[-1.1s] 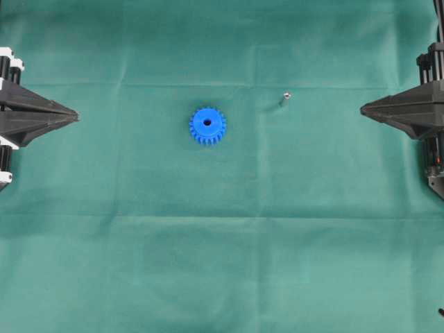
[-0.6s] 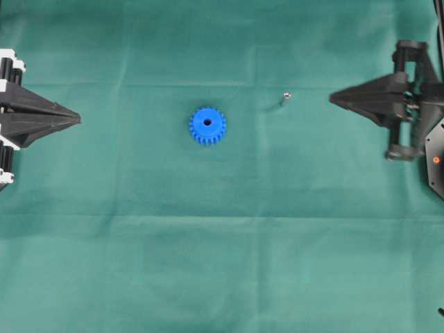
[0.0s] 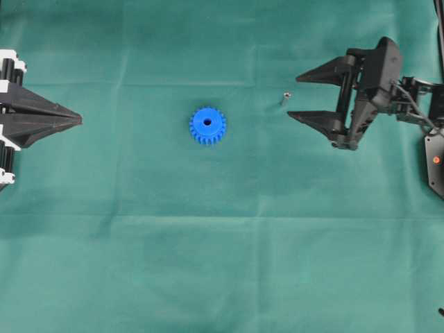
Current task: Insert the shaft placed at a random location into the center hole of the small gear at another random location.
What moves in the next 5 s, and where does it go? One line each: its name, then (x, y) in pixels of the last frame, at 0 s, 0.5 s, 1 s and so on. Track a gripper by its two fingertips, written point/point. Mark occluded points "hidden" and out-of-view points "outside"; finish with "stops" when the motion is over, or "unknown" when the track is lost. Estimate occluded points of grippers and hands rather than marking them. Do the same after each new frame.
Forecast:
small metal shaft: (285, 99) (285, 99) (285, 99) (285, 95) (283, 84) (269, 90) (236, 100) (204, 110) (205, 113) (205, 117) (206, 120)
robot's right gripper: (285, 114)/(294, 75) (275, 110)/(287, 75) (278, 96)/(282, 86) (278, 92)/(280, 87) (277, 80)/(279, 74) (257, 90)/(258, 84) (202, 105)/(203, 99) (193, 108)/(194, 101) (194, 112)/(195, 106) (195, 117)/(196, 111) (195, 121)/(196, 115)

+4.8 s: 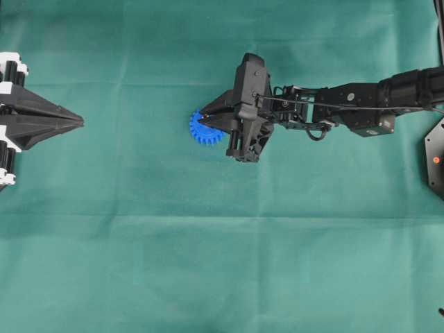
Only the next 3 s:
robot's right gripper: (195, 118)/(196, 113) (195, 121)/(196, 115) (195, 121)/(196, 115) (192, 136)/(199, 98) (193, 126)/(200, 88) (209, 126)/(215, 87) (259, 126)/(264, 85)

